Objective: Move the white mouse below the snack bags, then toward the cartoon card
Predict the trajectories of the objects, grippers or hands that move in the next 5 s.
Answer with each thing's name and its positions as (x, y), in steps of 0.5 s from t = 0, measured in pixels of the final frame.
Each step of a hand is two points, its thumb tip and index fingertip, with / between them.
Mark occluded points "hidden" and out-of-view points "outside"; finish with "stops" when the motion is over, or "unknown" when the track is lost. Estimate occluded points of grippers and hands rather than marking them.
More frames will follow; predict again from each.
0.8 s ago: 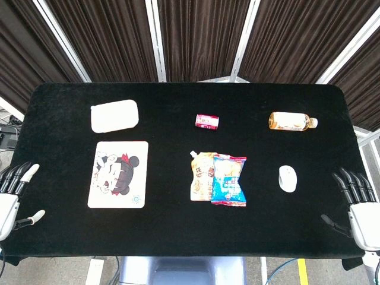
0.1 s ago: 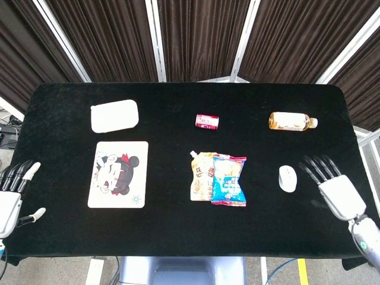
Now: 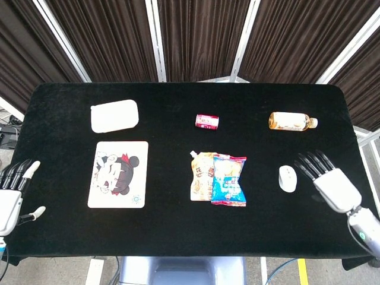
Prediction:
white computer mouse: (287, 179) (287, 179) (287, 179) (283, 176) (280, 174) (279, 174) (275, 172) (258, 175) (219, 202) (192, 213) (185, 214)
left robot hand: (45, 207)/(39, 162) (45, 204)/(40, 159) (46, 202)/(41, 158) (47, 203)/(42, 159) (47, 203)/(42, 159) (47, 203)/(42, 159) (48, 204)/(43, 159) (49, 206)/(45, 161) (48, 208)/(44, 163) (49, 208)/(47, 162) (49, 206)/(45, 160)
right robot hand: (313, 197)/(295, 163) (303, 189)/(288, 166) (295, 183)/(282, 168) (289, 183)/(272, 165) (284, 183)/(264, 163) (283, 183)/(266, 167) (281, 181)/(265, 170) (263, 185)/(247, 180) (223, 212)/(204, 214) (197, 220)/(178, 227) (190, 224)/(162, 222)

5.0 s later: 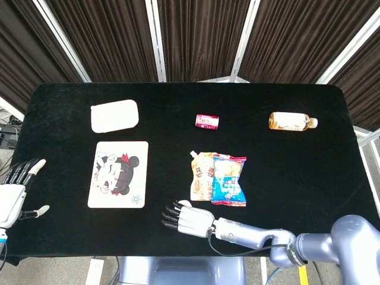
white computer mouse: (185, 214) (185, 214) (185, 214) (185, 214) (185, 214) (184, 214) (178, 210) (155, 198) (127, 184) (113, 176) (114, 176)
left robot hand: (49, 206)/(45, 160) (52, 208)/(50, 163) (81, 210)/(86, 170) (140, 210)/(149, 189) (178, 210)/(192, 201) (181, 211)/(197, 204) (172, 209)/(186, 205) (148, 197)/(164, 194) (121, 183)/(136, 181) (108, 177)/(122, 175) (110, 176)/(132, 173)
right robot hand: (190, 224)/(162, 222) (235, 210)/(213, 196) (297, 208)/(295, 172) (320, 210)/(327, 168) (328, 209)/(339, 166) (331, 206)/(343, 163) (332, 206)/(343, 163) (329, 207)/(340, 164) (327, 207)/(337, 165) stops

